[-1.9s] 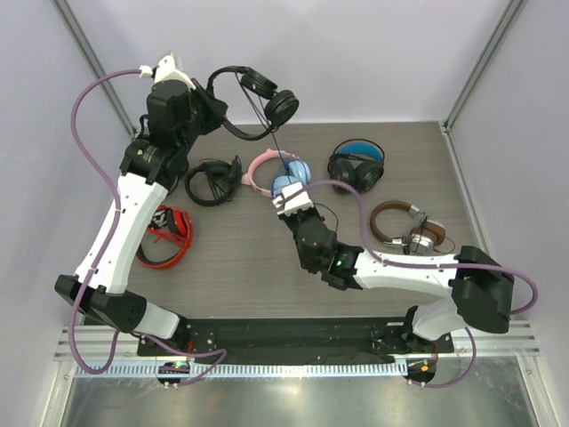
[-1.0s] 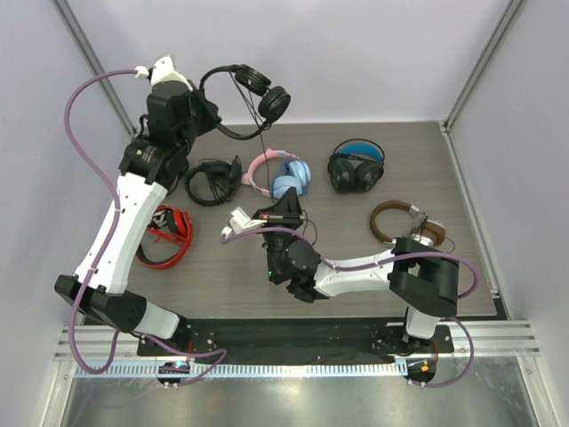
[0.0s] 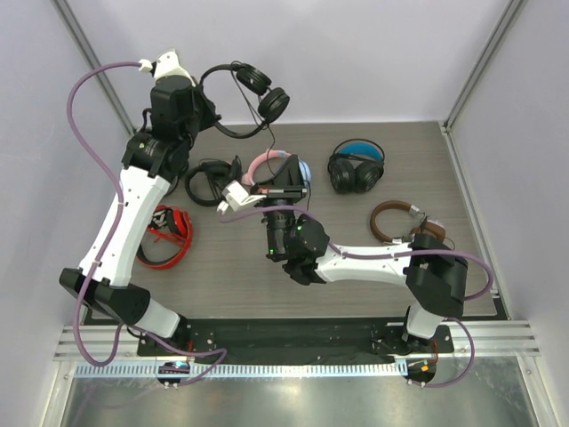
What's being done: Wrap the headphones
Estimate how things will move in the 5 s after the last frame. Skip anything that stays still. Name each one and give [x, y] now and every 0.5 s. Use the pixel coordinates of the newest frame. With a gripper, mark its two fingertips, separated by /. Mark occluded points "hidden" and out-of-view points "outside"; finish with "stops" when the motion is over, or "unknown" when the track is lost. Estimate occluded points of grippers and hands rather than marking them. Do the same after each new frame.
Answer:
black wired headphones: [245, 100] [247, 105] [253, 114] [260, 123] [264, 125] [266, 127] [275, 135] [280, 146] [282, 151] [275, 143] [277, 138]
robot's left gripper: [210, 105]/[212, 104] [211, 107]/[212, 106] [218, 113]/[219, 113] [226, 120]/[227, 120] [230, 122]/[232, 122] [232, 123]/[233, 123] [243, 128]/[244, 128] [252, 134]/[253, 134] [256, 140]/[257, 140] [239, 131]/[241, 131] [229, 120]/[230, 120]
robot's right gripper: [291, 155]/[291, 155] [274, 172]/[274, 172] [275, 169]/[275, 169] [283, 121]/[287, 118] [305, 91]/[310, 90] [303, 84]/[309, 82] [299, 84]/[304, 81] [304, 54]/[309, 51] [305, 60]/[309, 57] [306, 63]/[310, 59] [307, 53]/[312, 48]

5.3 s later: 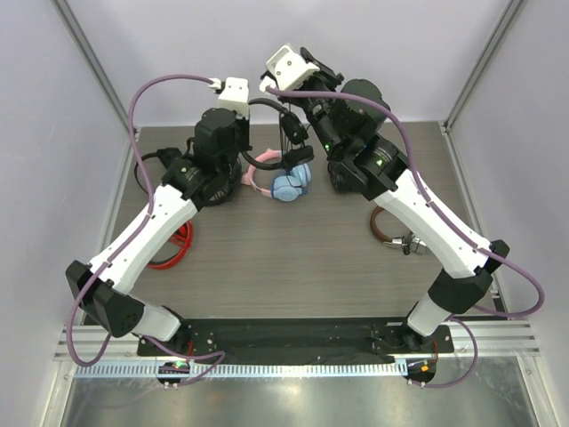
black wired headphones: [279, 135] [284, 159] [278, 151] [277, 147] [267, 133] [259, 120] [257, 114] [259, 113] [257, 107] [249, 97] [240, 90]
robot's left gripper: [241, 122]/[242, 122] [255, 140]/[256, 141] [247, 127]/[248, 127] [243, 124]/[244, 124] [236, 114]/[237, 114] [228, 99]/[229, 99] [228, 99]/[229, 98] [231, 97]/[232, 97] [232, 95]/[233, 95] [221, 83]/[222, 83] [208, 80]/[210, 79]
robot's right gripper: [297, 53]/[302, 48] [290, 58]/[295, 53] [304, 69]/[309, 64] [315, 95]/[323, 90] [312, 119]/[320, 115] [306, 136]/[311, 133] [295, 147]/[300, 144] [281, 157]/[284, 155] [271, 167]/[275, 164] [271, 179]/[273, 178] [267, 197]/[268, 197]

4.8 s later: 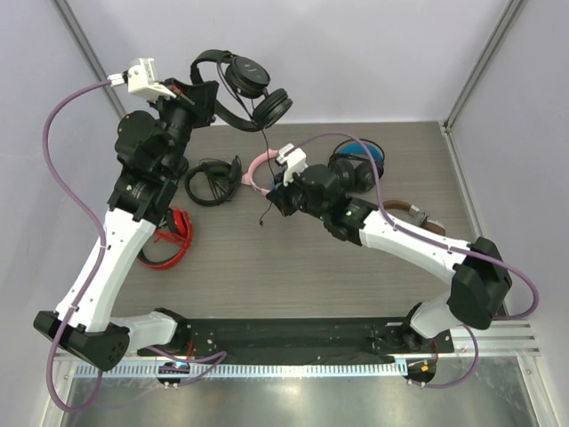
black wired headphones: [243, 91] [235, 89] [231, 92] [226, 92] [226, 94] [232, 104] [239, 114] [251, 122] [260, 128] [264, 131] [268, 132]
robot's left gripper: [213, 81]/[214, 81] [200, 80]/[201, 80] [197, 86]/[198, 85] [190, 89]/[192, 89] [188, 92]/[190, 92] [188, 95]/[190, 95] [199, 107]/[200, 106] [210, 118]/[212, 118] [225, 123]/[226, 122] [230, 124]/[231, 124] [230, 125]/[231, 125]
robot's right gripper: [269, 195]/[269, 195] [268, 211]/[268, 211] [293, 208]/[294, 208] [292, 188]/[293, 187] [280, 188]/[280, 188] [270, 225]/[270, 224] [271, 225]/[271, 225] [256, 182]/[256, 182] [287, 101]/[288, 101] [281, 80]/[281, 80] [268, 77]/[268, 77]

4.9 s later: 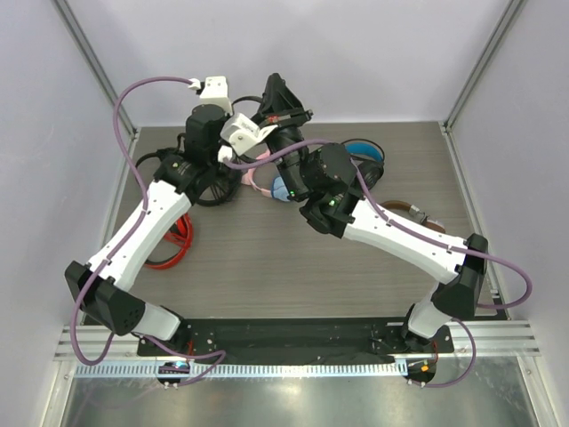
black wired headphones: [268, 133] [269, 130] [274, 136] [278, 142] [285, 149] [294, 153] [299, 155] [301, 159] [301, 153] [297, 143] [298, 143]
robot's left gripper: [231, 125]/[232, 125] [230, 124]/[232, 124] [238, 134]/[239, 134] [243, 133]/[244, 133] [256, 138]/[257, 138] [269, 145]/[270, 145] [273, 142]/[274, 142] [281, 141]/[282, 142] [280, 131]/[281, 131] [272, 123]/[273, 123] [276, 123]/[277, 123]
robot's right gripper: [271, 75]/[271, 75] [250, 93]/[250, 93] [268, 67]/[271, 65] [281, 52]/[285, 49] [280, 52]/[282, 51] [299, 50]/[300, 49] [302, 64]/[303, 63] [302, 90]/[302, 89] [307, 118]/[308, 117] [311, 136]/[312, 135] [305, 143]/[305, 143]

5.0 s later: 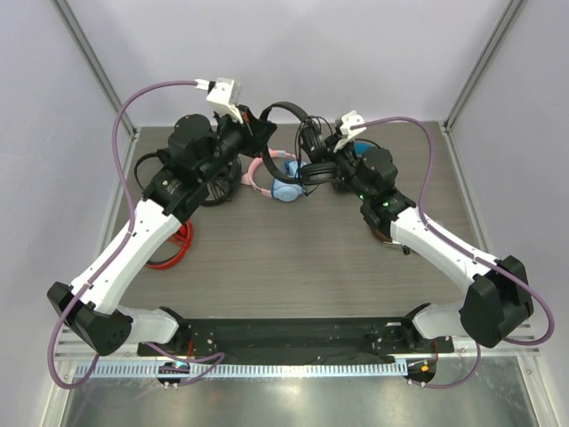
black wired headphones: [299, 143] [293, 133] [288, 125] [285, 123] [284, 124] [269, 125] [258, 131] [256, 138] [254, 139] [251, 128] [249, 124]
robot's left gripper: [275, 124]/[276, 124] [272, 116]/[273, 116] [273, 114]/[274, 114] [265, 108]/[266, 108] [262, 107]/[262, 107] [244, 107]/[245, 107] [224, 113]/[225, 113] [217, 120]/[218, 120] [217, 124]/[218, 124] [211, 116]/[213, 116] [207, 111]/[208, 110]
robot's right gripper: [305, 144]/[306, 144] [302, 124]/[302, 124] [287, 126]/[287, 126] [294, 144]/[294, 144] [288, 158]/[288, 158] [279, 175]/[279, 175] [266, 196]/[267, 196] [254, 211]/[255, 210] [254, 212]/[255, 212] [250, 228]/[251, 227] [245, 237]/[246, 236]

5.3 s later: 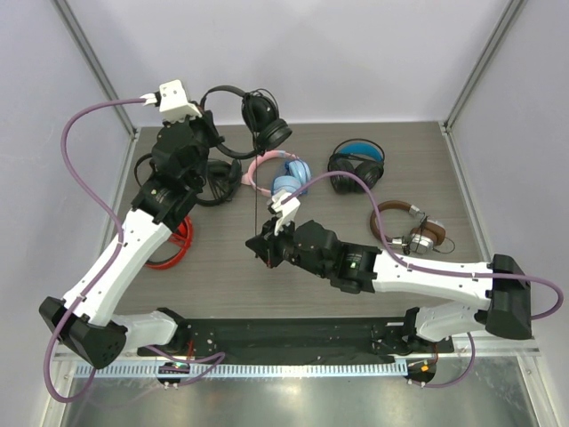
black wired headphones: [247, 122] [247, 123] [249, 130] [252, 139] [260, 150] [267, 158] [270, 163] [273, 162] [274, 159] [275, 159] [277, 163]
robot's left gripper: [206, 111]/[208, 110] [204, 109]/[205, 109] [212, 123]/[213, 123] [216, 127]/[217, 127] [226, 140]/[227, 140] [234, 151]/[235, 151] [236, 154]/[237, 154] [238, 156]/[239, 156] [237, 147]/[239, 147] [240, 150]/[241, 150] [243, 150]/[244, 151]
robot's right gripper: [248, 243]/[248, 242] [244, 237]/[244, 236] [247, 191]/[247, 190] [250, 163]/[250, 163] [252, 152]/[252, 152] [250, 152]/[251, 152] [266, 143]/[267, 143] [271, 137]/[273, 137] [282, 149]/[283, 149] [303, 144]/[304, 144] [299, 142]/[299, 141]

